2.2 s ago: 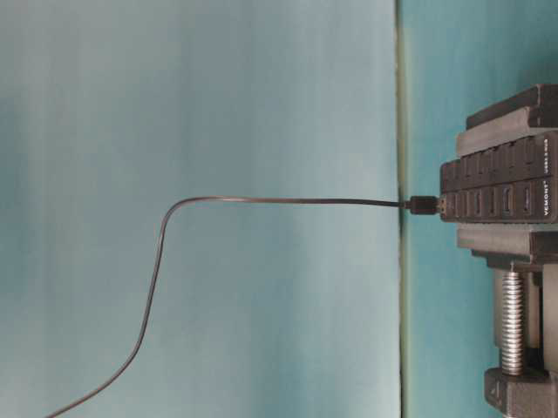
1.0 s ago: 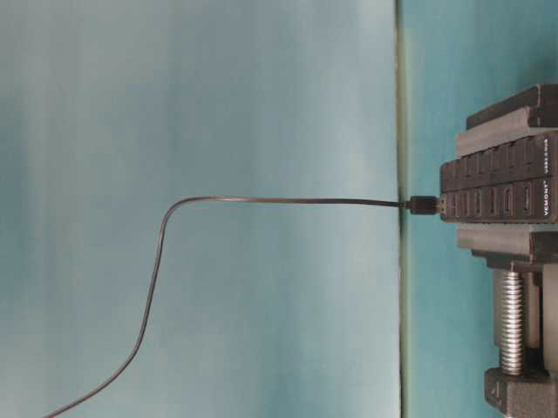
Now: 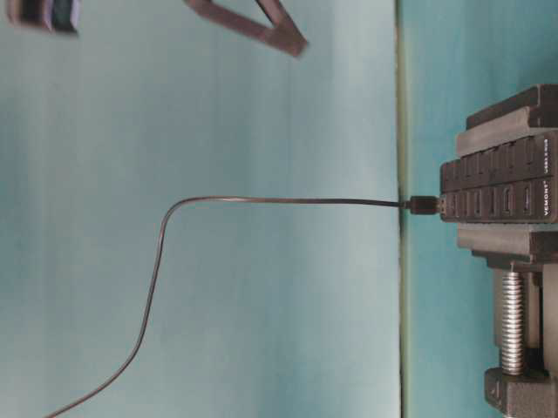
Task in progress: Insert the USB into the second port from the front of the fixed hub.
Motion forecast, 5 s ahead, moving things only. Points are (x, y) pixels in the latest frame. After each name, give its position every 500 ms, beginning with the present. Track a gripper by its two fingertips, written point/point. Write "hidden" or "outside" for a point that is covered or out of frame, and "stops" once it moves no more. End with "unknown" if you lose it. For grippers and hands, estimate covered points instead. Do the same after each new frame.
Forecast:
black USB cable plug: (427, 206) (427, 206) (427, 206) (427, 206) (427, 206) (427, 206) (427, 206) (427, 206) (427, 206) (422, 209) (395, 211)
black robot gripper: (303, 50)/(300, 49) (333, 90)/(330, 89) (364, 129)/(360, 128) (389, 162)/(385, 161) (397, 176)/(393, 176) (417, 198)/(413, 197) (433, 206)/(430, 204) (433, 206)/(430, 205) (423, 211)/(422, 209) (413, 218)/(411, 215) (385, 220)/(384, 216)

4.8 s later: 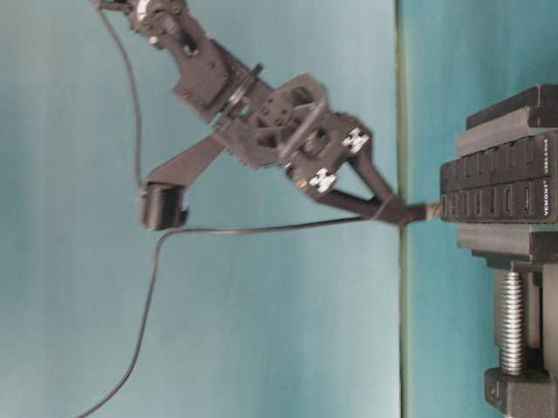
black USB cable plug: (417, 212) (369, 209) (335, 211) (337, 214) (366, 210) (422, 203) (461, 202) (477, 200) (476, 199) (478, 204) (479, 207)
black robot gripper: (407, 221)/(405, 218) (358, 219)/(356, 214) (322, 220)/(321, 215) (323, 223)/(323, 218) (351, 220)/(350, 214) (406, 213)/(405, 208) (446, 213)/(444, 207) (463, 212)/(460, 206) (463, 212)/(460, 206) (463, 218)/(462, 211) (466, 220)/(464, 213)

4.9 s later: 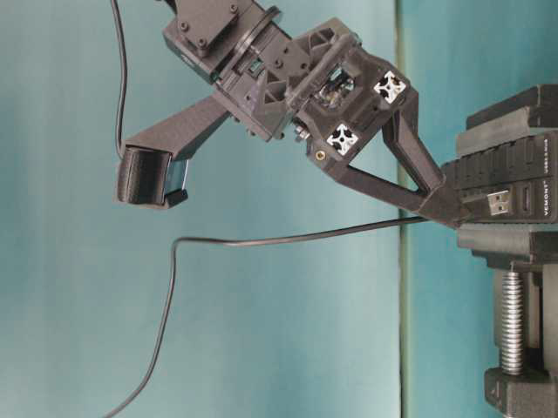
black USB cable plug: (478, 207) (483, 203) (489, 201) (493, 200) stops
black robot gripper: (465, 221)/(463, 214) (470, 214)/(467, 208) (478, 211)/(475, 205) (484, 210)/(480, 205) (487, 211)/(483, 205) (485, 210)/(480, 203) (479, 208)/(474, 198) (457, 201)/(451, 189) (375, 140)/(370, 132) (351, 97)/(345, 99) (345, 61)/(336, 75)

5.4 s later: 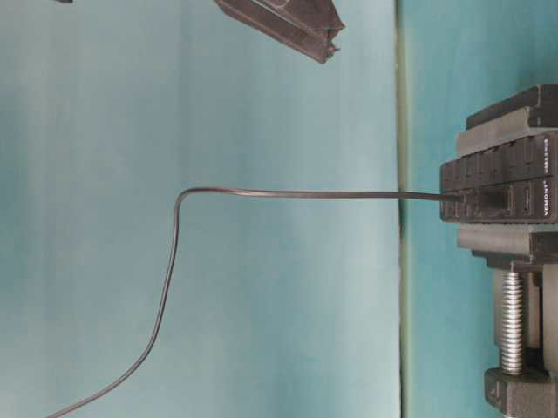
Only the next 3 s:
black robot gripper: (340, 33)/(330, 57) (353, 45)/(340, 67) (367, 57)/(351, 77) (380, 69)/(362, 88) (378, 71)/(360, 90) (375, 73)/(358, 91) (374, 75)/(357, 92)

